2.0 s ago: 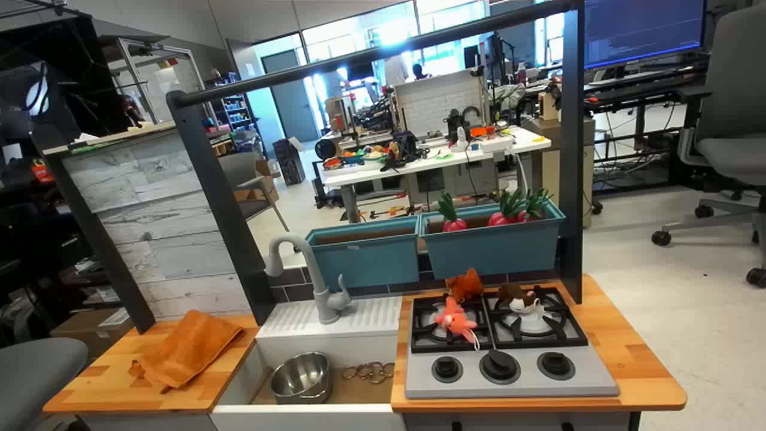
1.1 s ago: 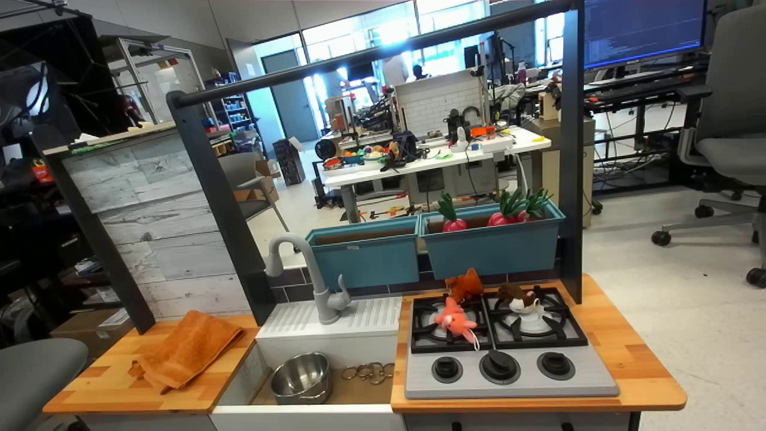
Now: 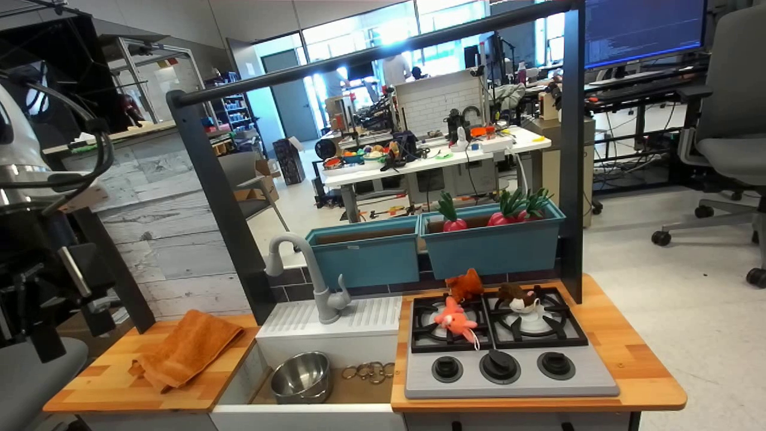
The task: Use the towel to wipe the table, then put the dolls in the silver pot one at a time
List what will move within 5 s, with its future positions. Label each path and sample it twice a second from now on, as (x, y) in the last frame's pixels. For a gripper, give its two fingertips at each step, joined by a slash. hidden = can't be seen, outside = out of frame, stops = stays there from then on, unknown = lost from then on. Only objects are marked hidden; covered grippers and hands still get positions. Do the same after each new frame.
orange towel: (186, 350) (186, 350) (186, 350) (186, 350) (186, 350) (186, 350) (186, 351) (160, 355) (131, 359) (150, 356) (193, 354)
gripper: (107, 332)/(61, 356) (106, 333)/(40, 358) (161, 327)/(117, 341) (188, 340)/(154, 345) (195, 335)/(162, 338) (196, 344)/(163, 347) (208, 349)/(175, 352) (193, 372)/(161, 378) (155, 369)/(123, 376) (175, 370)/(147, 376) (213, 369)/(189, 374)

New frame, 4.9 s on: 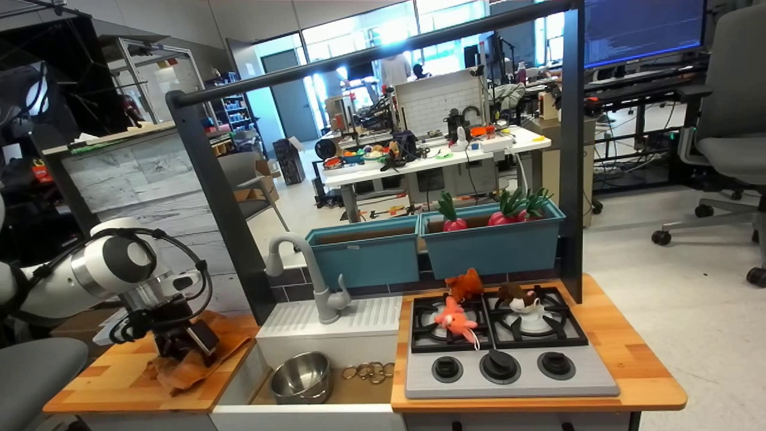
orange towel: (197, 352) (184, 361) (185, 364) (186, 367) (186, 367) (136, 369) (123, 366) (205, 338) (182, 347) (159, 356) (162, 358)
gripper: (215, 367)/(192, 371) (161, 381)/(128, 396) (134, 389)/(99, 409) (195, 380)/(167, 392) (209, 375)/(182, 386) (151, 378)/(120, 393) (151, 370)/(121, 383) (241, 346)/(218, 350) (186, 359)/(156, 369) (128, 379)/(93, 396) (191, 365)/(164, 376)

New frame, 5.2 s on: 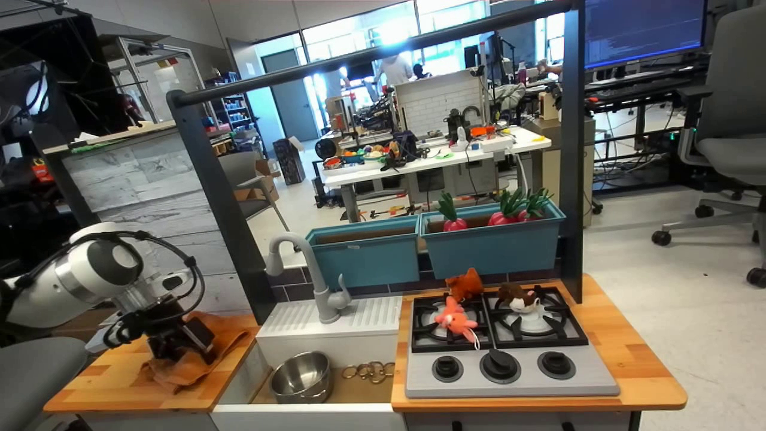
orange towel: (193, 351) (163, 360) (155, 360) (182, 351) (190, 352) (129, 370) (161, 360) (192, 352) (165, 361) (140, 368) (165, 363)
gripper: (214, 362)/(190, 371) (199, 366)/(172, 377) (140, 374)/(108, 388) (194, 362)/(168, 371) (219, 362)/(194, 368) (148, 383)/(117, 394) (182, 377)/(154, 381) (220, 369)/(196, 368) (188, 378)/(158, 382) (171, 383)/(139, 389) (186, 382)/(157, 385)

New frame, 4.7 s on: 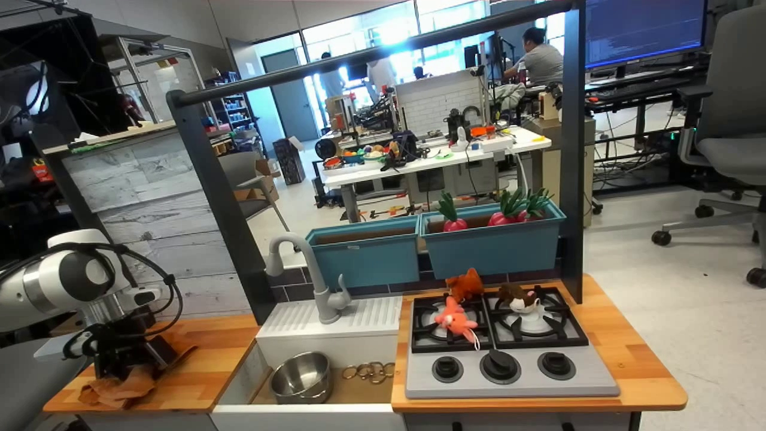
orange towel: (136, 370) (175, 360) (162, 360) (112, 367) (189, 346) (178, 356) (167, 366) (167, 374) (194, 369) (151, 362) (104, 369)
gripper: (167, 385)/(134, 391) (203, 378)/(175, 378) (189, 376)/(159, 380) (143, 375)/(110, 385) (211, 359)/(186, 363) (217, 366)/(192, 374) (173, 371)/(145, 389) (191, 375)/(164, 394) (222, 376)/(197, 386) (166, 375)/(137, 379) (135, 380)/(102, 386)

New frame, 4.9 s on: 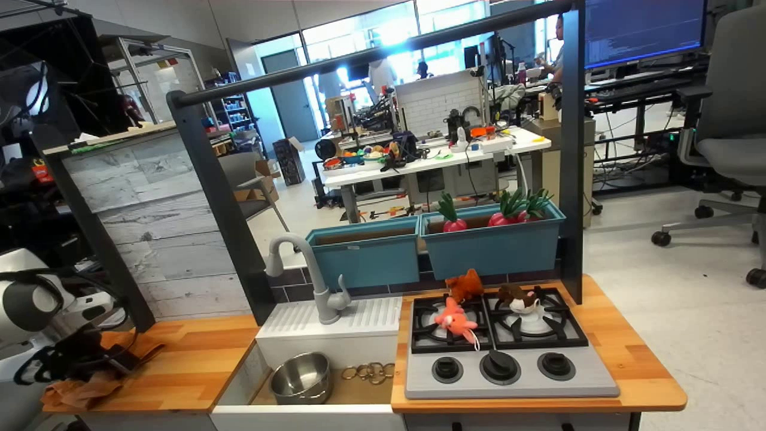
orange towel: (101, 371) (113, 363) stops
gripper: (133, 382)/(100, 388) (139, 354)/(107, 365) (116, 306)/(83, 317) (119, 323)/(85, 335) (143, 316)/(106, 325) (183, 304)/(148, 304) (171, 309)/(136, 309) (264, 275)/(234, 272) (373, 245)/(344, 234) (400, 263)/(371, 253) (385, 264)/(346, 256)

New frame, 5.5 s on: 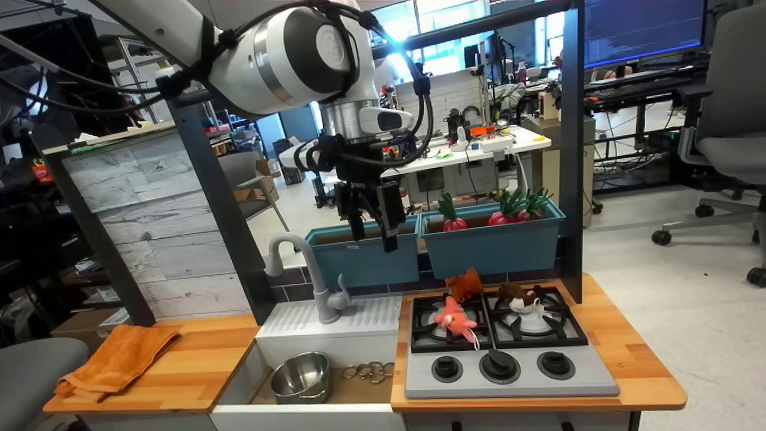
gripper: (393, 251)/(363, 242) (397, 265)/(362, 258) (405, 267)/(351, 266) (389, 282)/(339, 278) (433, 275)/(386, 268) (471, 263)/(425, 252) (472, 260)/(427, 251) (490, 287)/(445, 287) (492, 314)/(446, 314) (472, 326)/(450, 326) (457, 333)/(453, 334)

